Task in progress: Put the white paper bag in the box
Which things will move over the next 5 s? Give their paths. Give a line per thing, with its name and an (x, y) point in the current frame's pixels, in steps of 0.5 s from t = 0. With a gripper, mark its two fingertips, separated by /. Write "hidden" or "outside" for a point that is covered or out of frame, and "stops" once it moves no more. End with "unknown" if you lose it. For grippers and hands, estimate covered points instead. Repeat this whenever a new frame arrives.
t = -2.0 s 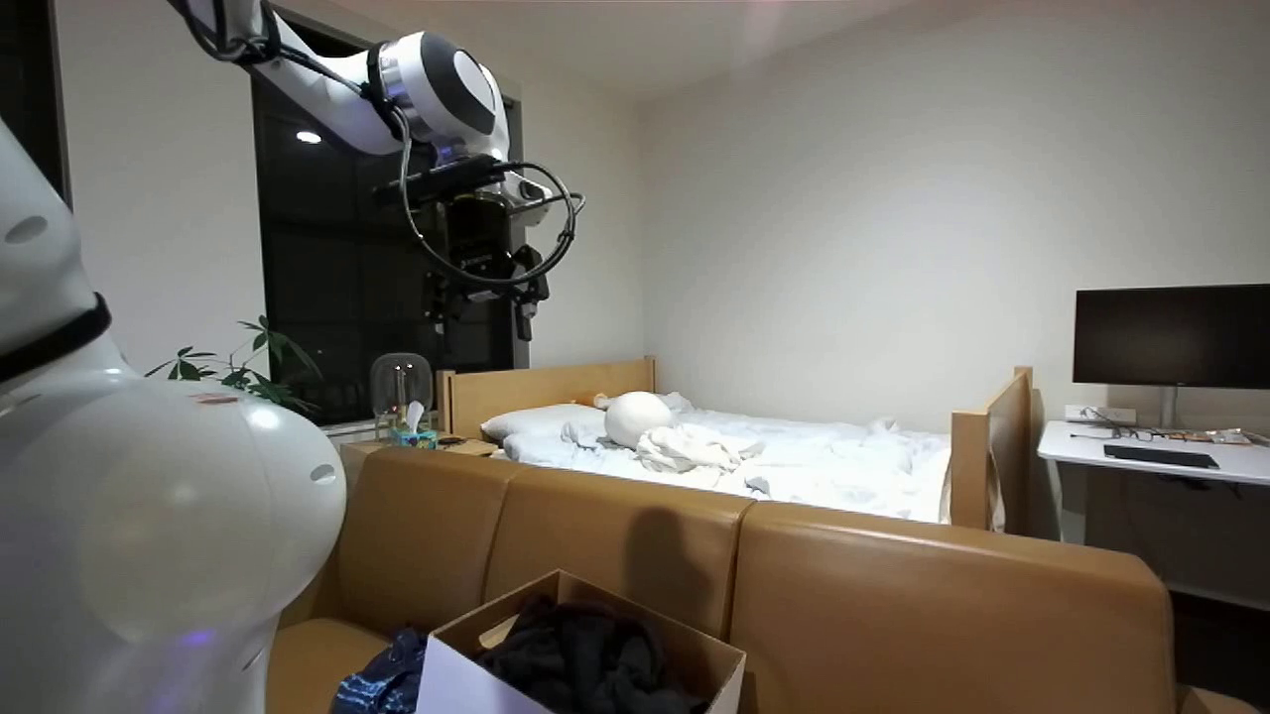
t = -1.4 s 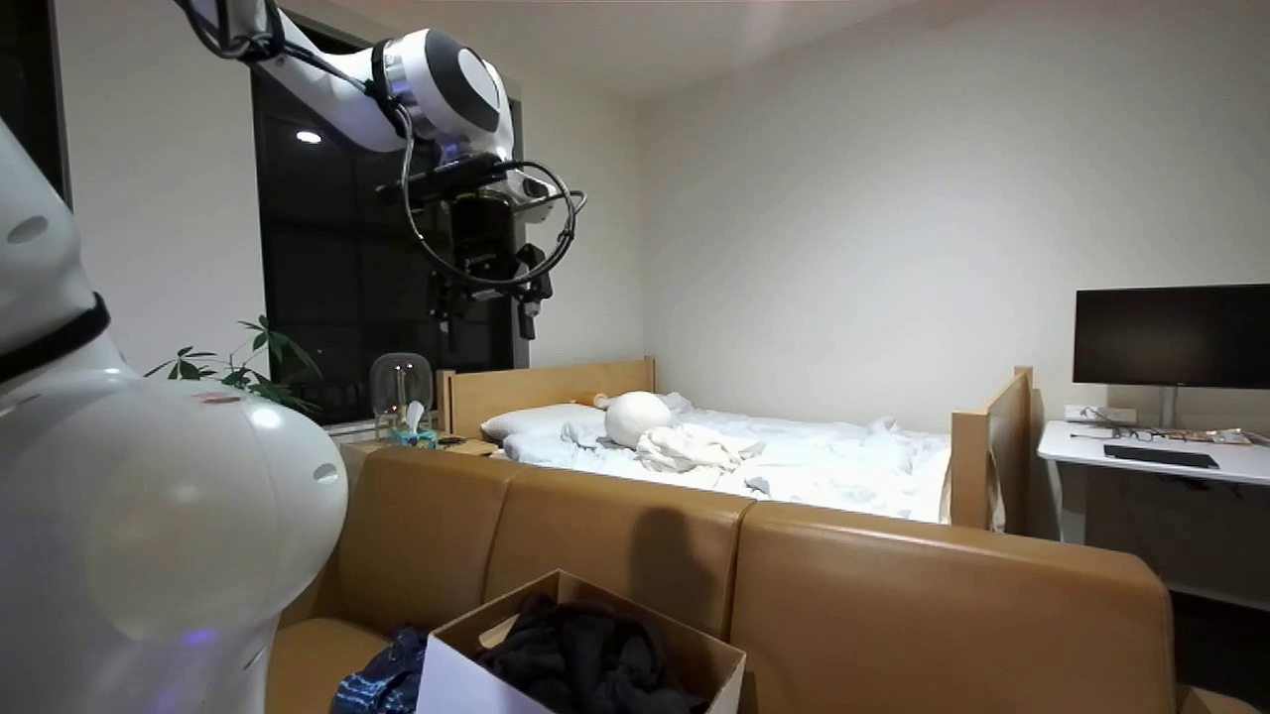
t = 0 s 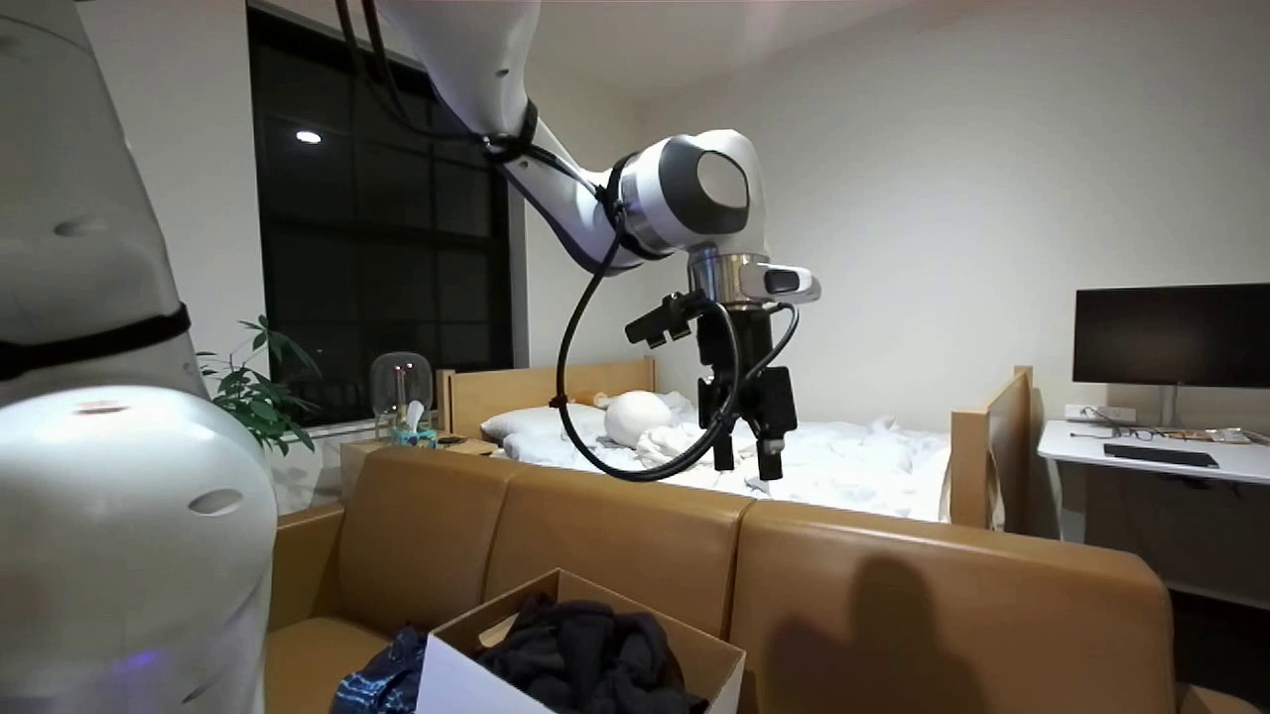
gripper: (770, 480)/(728, 473) (768, 460)/(731, 453) (917, 456)/(878, 423) (1107, 584)/(1071, 525) outside outside outside outside outside outside outside

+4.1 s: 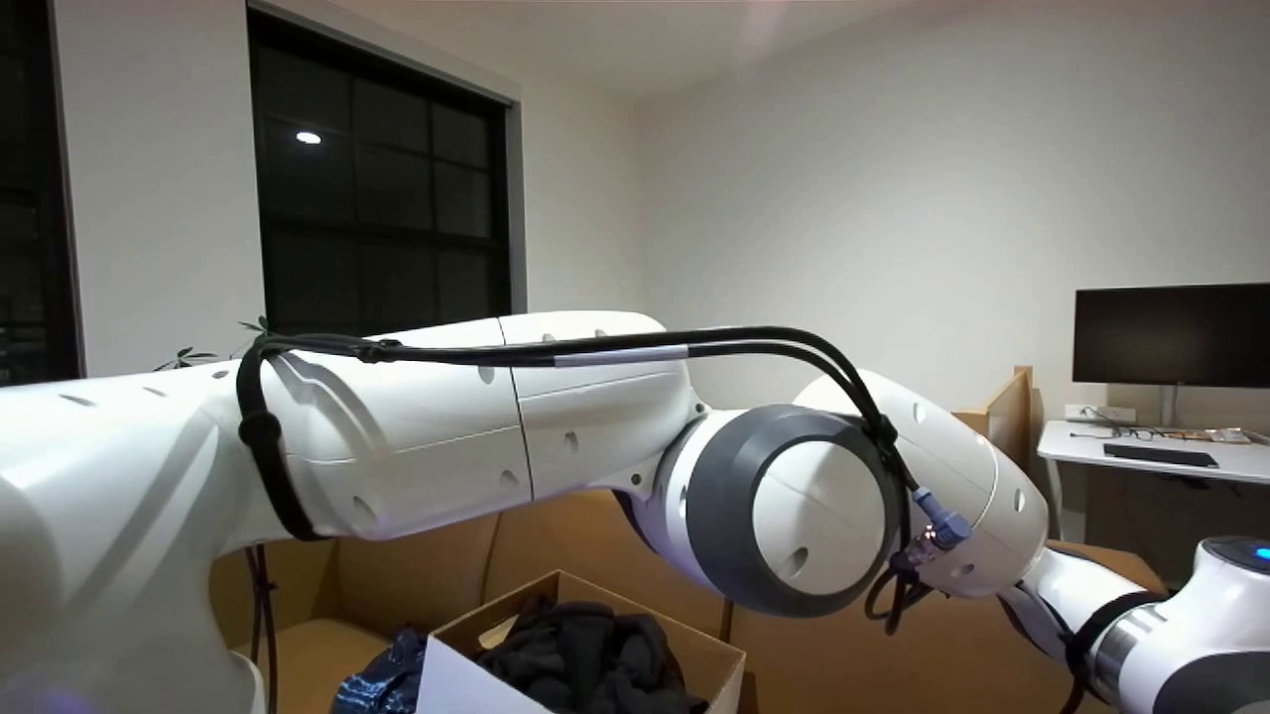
gripper: outside outside outside (1149, 698)/(1164, 631) (1051, 704)/(1071, 642) outside/(1209, 696) outside outside outside outside outside

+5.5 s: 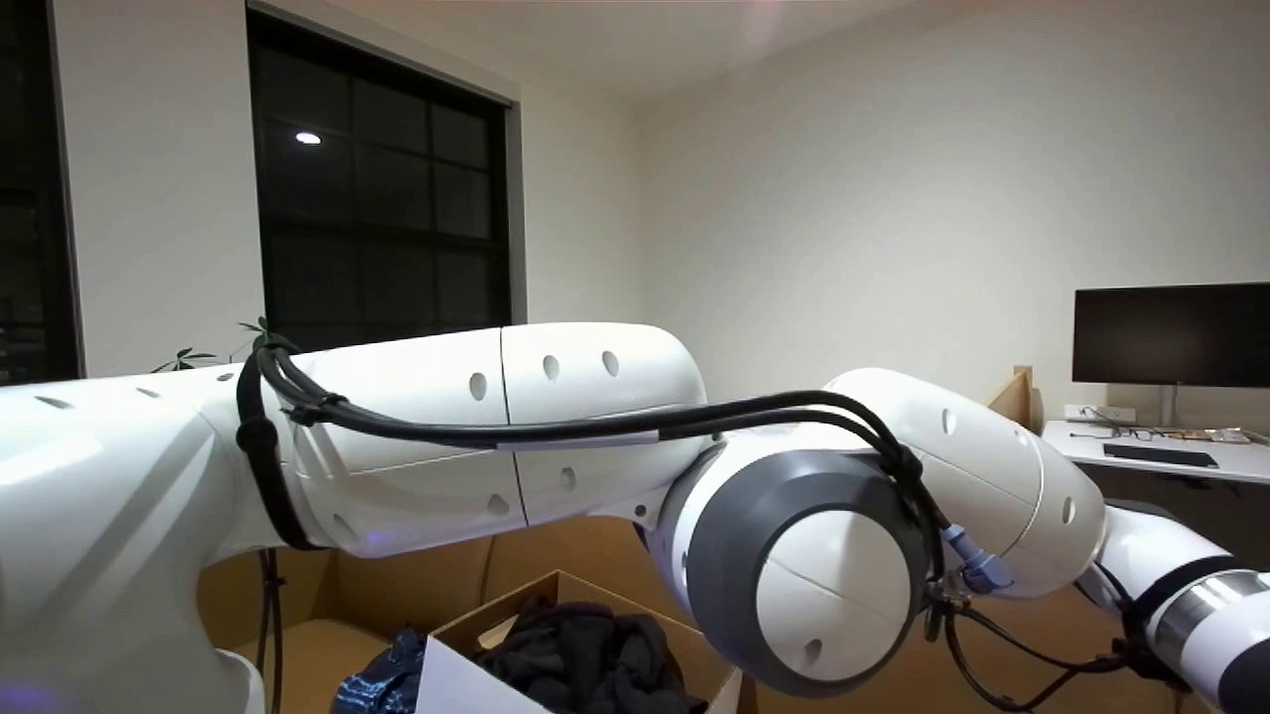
white paper bag: hidden hidden hidden hidden (1005, 695) (942, 655) (859, 607) (796, 586) (728, 607) (674, 618) (627, 605)
gripper: outside outside outside outside outside (947, 619)/(947, 620) (851, 518)/(851, 518) (780, 492)/(780, 493) (704, 520)/(704, 521) (648, 553)/(647, 554) (590, 541)/(589, 541)

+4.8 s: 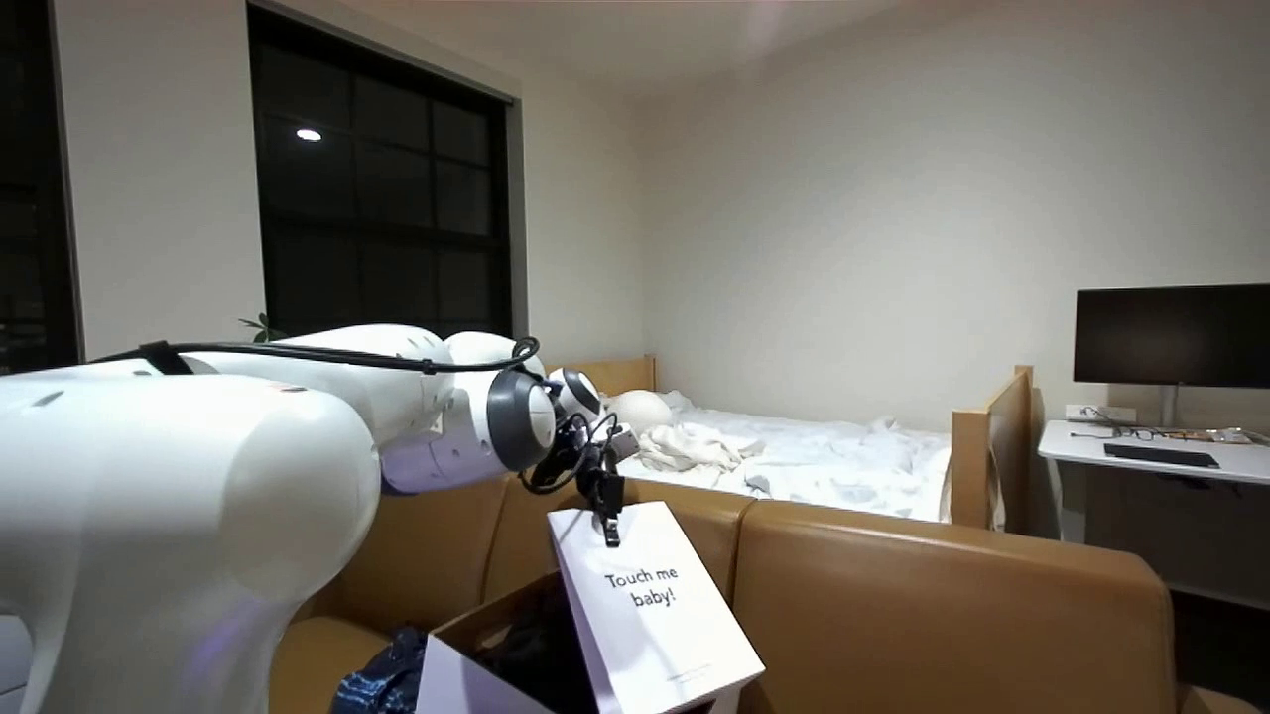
white paper bag: (653, 613) (589, 594) (554, 587) (555, 597) (561, 617) (566, 631) stops
gripper: (614, 546)/(614, 547) (553, 533)/(553, 534) (516, 523)/(515, 528) (488, 506)/(485, 529) (470, 491)/(470, 523) (475, 490)/(477, 513) (500, 475)/(504, 492) (561, 433)/(560, 435) (614, 394)/(609, 407) (700, 350)/(685, 372) (813, 321)/(776, 347)

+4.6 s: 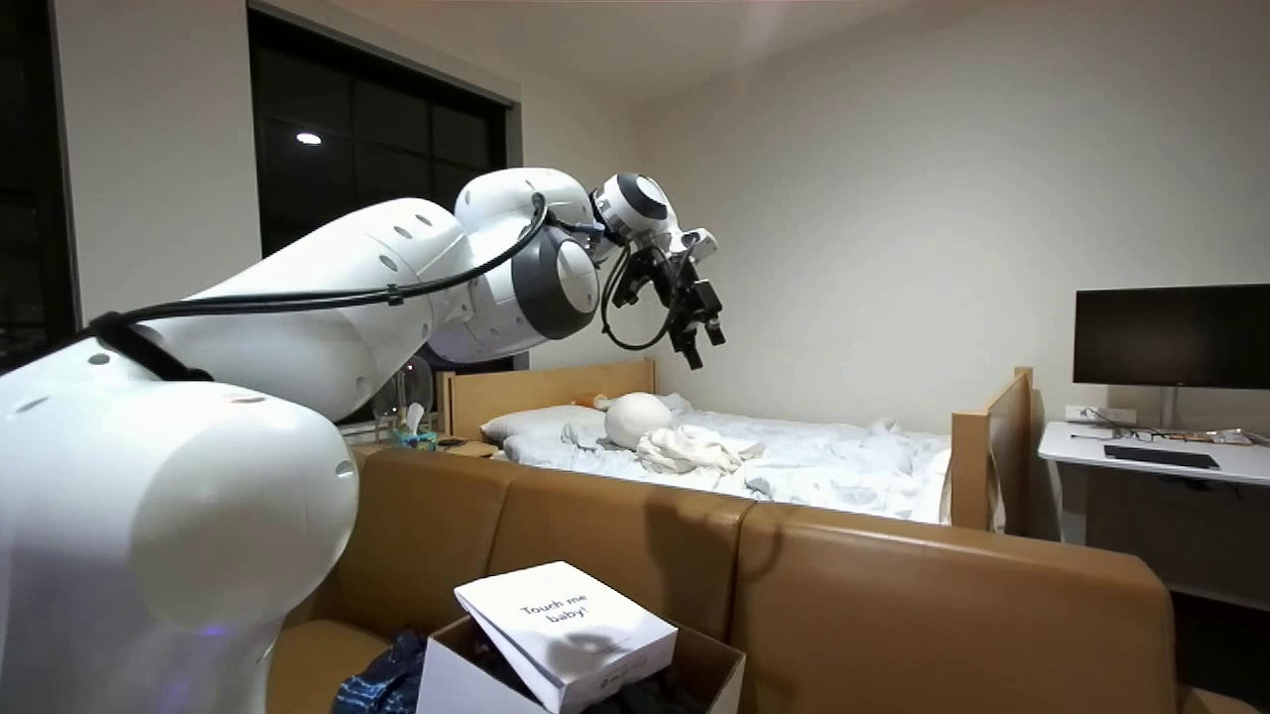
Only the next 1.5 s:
gripper: (720, 343)/(701, 366) (842, 317)/(799, 344) (1008, 324)/(932, 351) (1256, 414)/(1109, 419)

